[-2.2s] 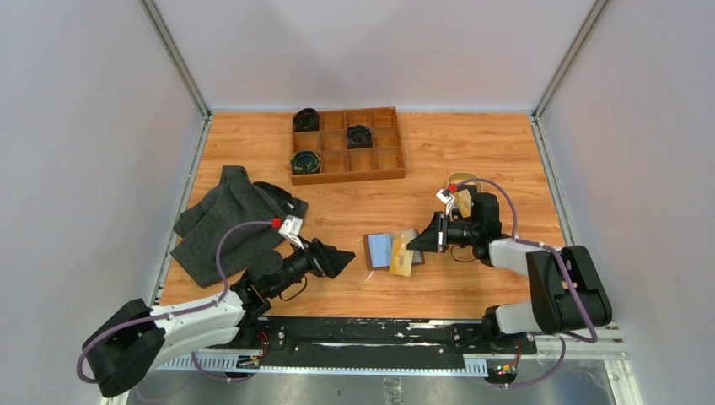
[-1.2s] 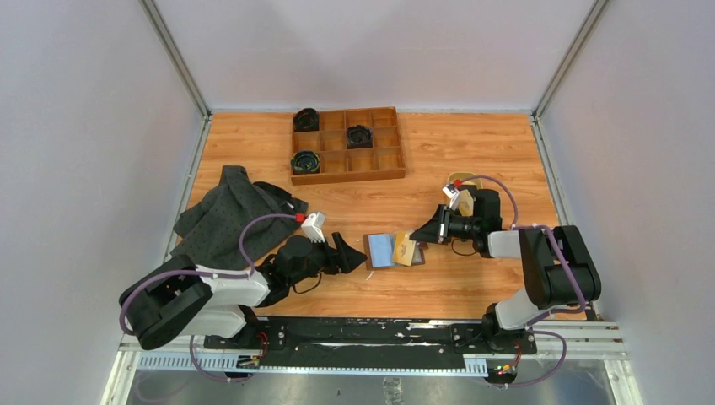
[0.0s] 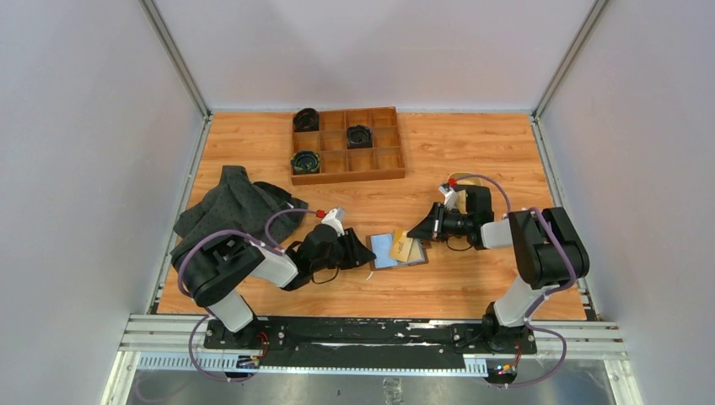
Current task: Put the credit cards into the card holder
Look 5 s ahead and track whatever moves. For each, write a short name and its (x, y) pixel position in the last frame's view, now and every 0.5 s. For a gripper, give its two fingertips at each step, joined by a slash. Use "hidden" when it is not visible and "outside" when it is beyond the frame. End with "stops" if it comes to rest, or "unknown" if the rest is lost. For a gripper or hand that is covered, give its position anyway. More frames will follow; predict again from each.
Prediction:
gold credit card: (402, 245) (400, 247) (400, 254) (396, 254) (396, 253) (396, 254) (395, 256) (394, 257) (392, 259) stops
robot's right gripper: (408, 234)/(408, 234) (404, 235)/(404, 235) (403, 242)/(403, 242) (399, 242)/(399, 242) (399, 241)/(402, 243) (396, 244)/(402, 246) (388, 247)/(397, 250) (392, 247)/(403, 248) (390, 254)/(400, 255) (385, 259)/(394, 257) (393, 257)/(399, 246)

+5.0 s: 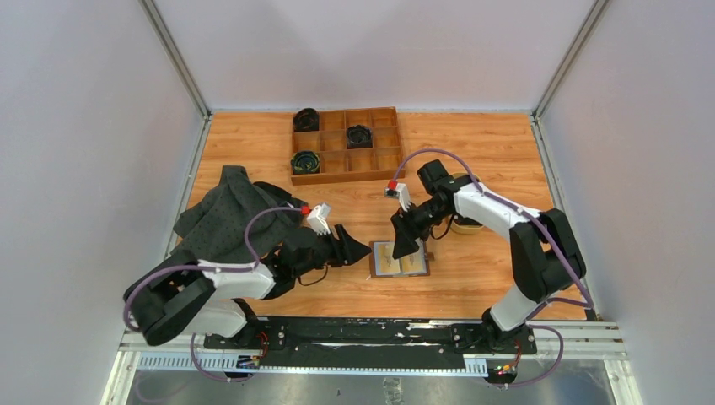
robot's left gripper: (359, 249)/(370, 248) (337, 242)/(356, 244) (330, 244)/(347, 247) (339, 247)/(357, 249) (349, 249)/(366, 251) (357, 250)/(372, 252) (360, 249)/(374, 251) (364, 248)/(376, 249) (366, 253)/(376, 253) stops

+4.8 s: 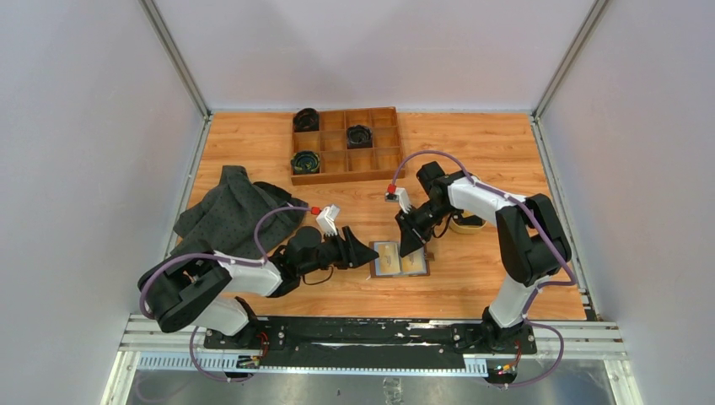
robot's left gripper: (369, 254)/(378, 253) (367, 254)/(376, 254) (367, 253)/(376, 253) (368, 254)/(377, 254) (371, 257)/(380, 257) (373, 260)/(382, 260) (375, 261)/(383, 260) (376, 257)/(383, 257) (377, 259)/(385, 258) (379, 260)/(387, 259) (384, 260)/(392, 259)

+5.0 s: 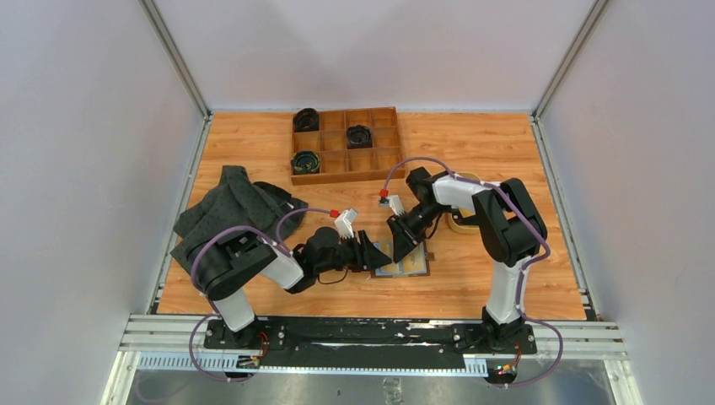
robot's left gripper: (384, 260)/(392, 259) (404, 257)/(412, 257) (414, 260)/(422, 261) (380, 225)/(396, 237) (325, 218)/(351, 232) (319, 228)/(345, 237) stops
robot's right gripper: (395, 261)/(397, 258) (417, 230)/(421, 226) (429, 223)/(433, 219) (450, 206)/(457, 200) (461, 207)/(476, 198) (461, 203)/(477, 194) (461, 204)/(477, 195) (458, 209)/(474, 200) stops

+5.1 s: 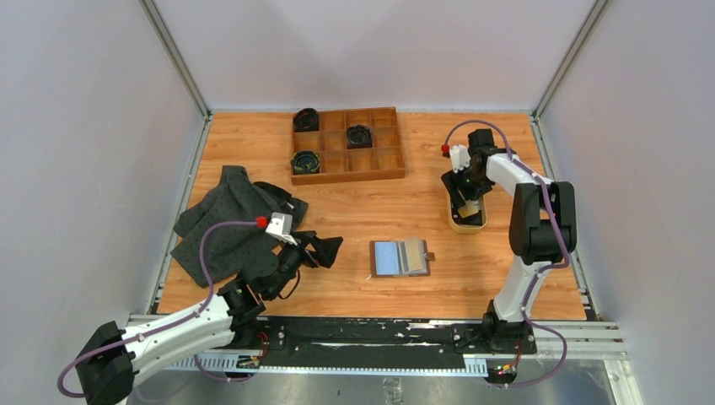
gold credit card: (467, 204) (467, 204) (467, 205) (466, 207) (468, 203) (464, 194) (447, 202) (414, 217) (407, 223) (407, 224) (402, 231)
robot's left gripper: (315, 230)/(340, 236) (315, 231)/(340, 236) (315, 230)/(340, 235) (315, 231)/(340, 236) (319, 232)/(343, 238) (344, 229)/(364, 235) (362, 226)/(378, 228) (367, 220)/(383, 216) (386, 218)/(398, 213) (396, 222)/(403, 219) (402, 223)/(402, 223)
robot's right gripper: (455, 208)/(472, 199) (455, 209)/(473, 201) (454, 210)/(469, 203) (456, 211)/(470, 204) (460, 205)/(474, 199) (459, 200)/(473, 195) (442, 208)/(452, 203) (414, 229)/(421, 220) (407, 235)/(414, 225) stops

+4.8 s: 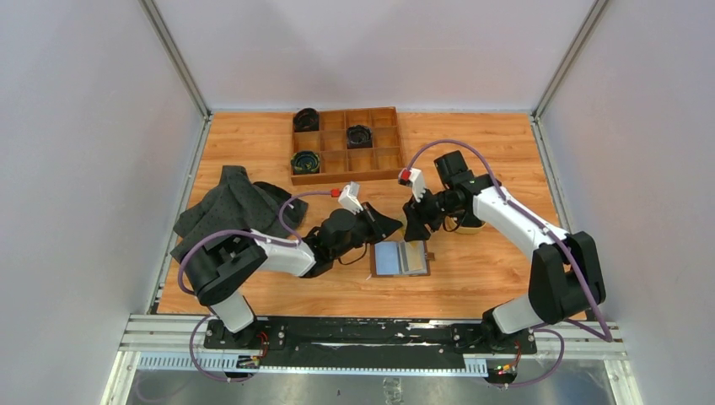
gold credit card: (407, 225) (393, 243) (385, 257) (380, 267) (380, 270) (380, 271) (382, 273) (383, 274) (388, 252) stops
robot's left gripper: (401, 222)/(401, 222) (386, 235)/(386, 235) (376, 247)/(376, 247) (376, 260)/(376, 260) (376, 262)/(376, 262) (376, 261)/(376, 261) (371, 264)/(371, 264) (375, 266)/(375, 266) (383, 242)/(383, 242) stops
robot's right gripper: (405, 238)/(412, 227) (408, 252)/(414, 230) (413, 253)/(417, 227) (416, 251)/(420, 226) (419, 254)/(423, 229) (419, 257)/(423, 232) (417, 258)/(423, 236) (417, 258)/(425, 239) (418, 253)/(429, 239) (421, 251)/(426, 245) (422, 251)/(427, 247)

